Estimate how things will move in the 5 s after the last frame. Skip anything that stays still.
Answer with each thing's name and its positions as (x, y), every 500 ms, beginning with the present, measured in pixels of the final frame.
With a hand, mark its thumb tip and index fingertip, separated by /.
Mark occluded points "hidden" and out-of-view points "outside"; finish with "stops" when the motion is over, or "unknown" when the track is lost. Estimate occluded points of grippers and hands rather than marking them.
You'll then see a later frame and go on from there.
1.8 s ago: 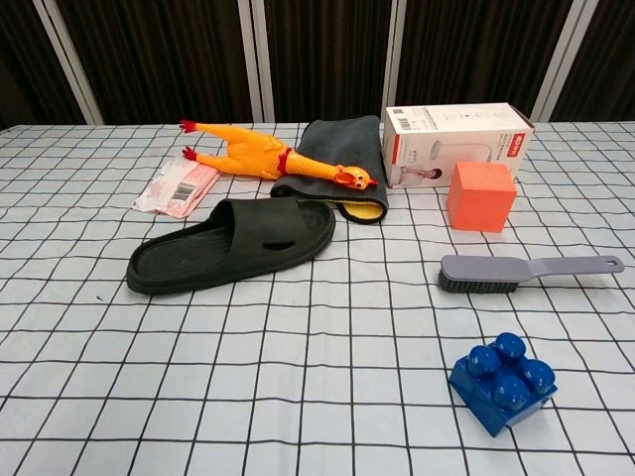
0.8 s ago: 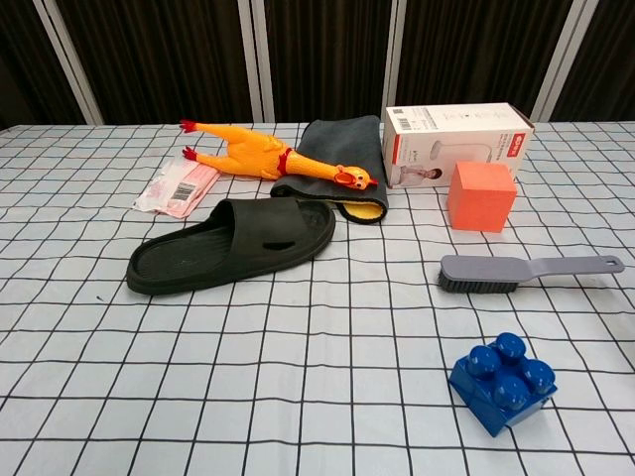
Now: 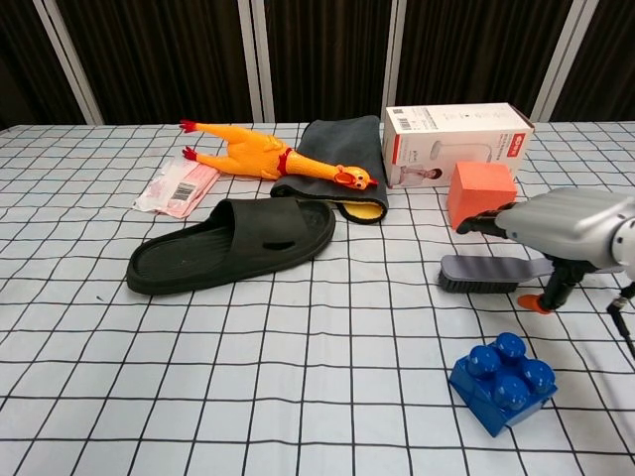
grey-purple cleaning brush: (526, 272) (526, 272) (526, 272) (526, 272) (526, 272) (527, 270) (525, 268) (522, 264) (515, 244) (441, 215) (355, 222)
left robot hand: outside outside outside outside outside outside outside outside (7, 308)/(55, 219) (90, 310)/(153, 226) (123, 310)/(183, 235)
right robot hand: (519, 300)/(457, 230) (481, 298)/(438, 252) (482, 282)/(451, 252) (485, 279)/(457, 252) (484, 284)/(457, 256) (485, 284)/(459, 257) (483, 284)/(458, 256) (478, 280)/(456, 252) (471, 262)/(446, 232) (397, 232)/(372, 200) (309, 238)/(287, 205)

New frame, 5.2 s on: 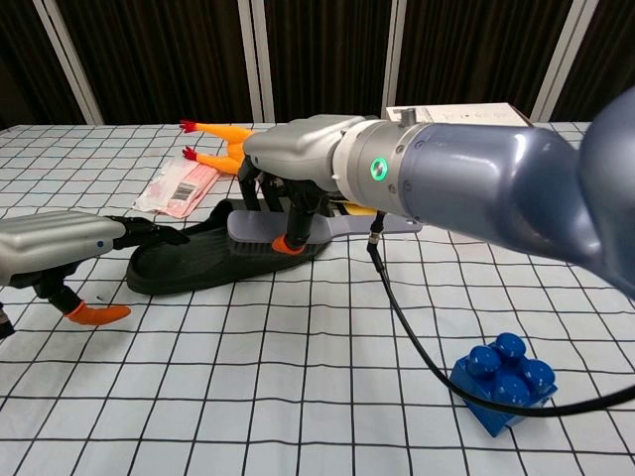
grey-purple cleaning brush: (320, 228) (306, 218) (278, 220) (300, 217) (335, 214) (314, 227) (314, 225) (352, 208) (416, 193) (564, 225) (597, 274)
left robot hand: (129, 310)/(189, 240) (134, 317)/(191, 252) (138, 316)/(194, 253) (139, 317)/(194, 254) (137, 319)/(193, 256) (138, 319)/(193, 256) (139, 319)/(193, 256) (137, 320)/(192, 252) (110, 308)/(164, 214) (13, 270)/(64, 147) (0, 293)/(33, 186)
right robot hand: (274, 244)/(254, 211) (257, 230)/(242, 200) (229, 233)/(214, 202) (249, 230)/(236, 198) (285, 227)/(272, 196) (265, 242)/(249, 210) (265, 241)/(248, 209) (303, 222)/(287, 190) (367, 206)/(350, 172) (518, 237)/(500, 202) (560, 286)/(529, 243)

